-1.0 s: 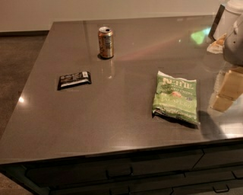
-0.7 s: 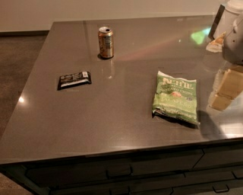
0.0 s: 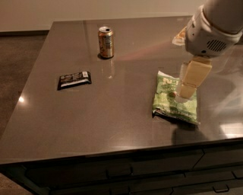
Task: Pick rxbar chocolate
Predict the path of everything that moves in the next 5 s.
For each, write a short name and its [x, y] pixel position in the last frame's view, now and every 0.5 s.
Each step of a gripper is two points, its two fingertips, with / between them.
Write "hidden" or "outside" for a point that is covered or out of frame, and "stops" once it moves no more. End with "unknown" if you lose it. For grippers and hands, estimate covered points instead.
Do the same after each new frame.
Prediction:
robot gripper: [181, 101]/[174, 42] [159, 95]/[149, 41] [142, 92]/[130, 42] [127, 90]/[115, 45] [115, 90]/[104, 48] [106, 92]/[94, 54] [97, 93]/[87, 58] [91, 94]/[82, 60] [88, 93]/[79, 61] [88, 93]/[79, 62] [87, 91]/[79, 64]

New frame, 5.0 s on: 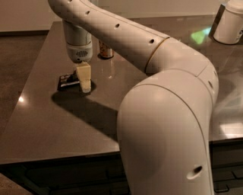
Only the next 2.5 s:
black chocolate RXBAR: [74, 80] [74, 80] [74, 80] [75, 75] [76, 70] [77, 66]
robot gripper: [87, 91]/[79, 64] [85, 87]/[81, 70] [84, 83]/[83, 75] [86, 78]/[85, 71] [88, 74]/[86, 66] [89, 71]/[88, 63]

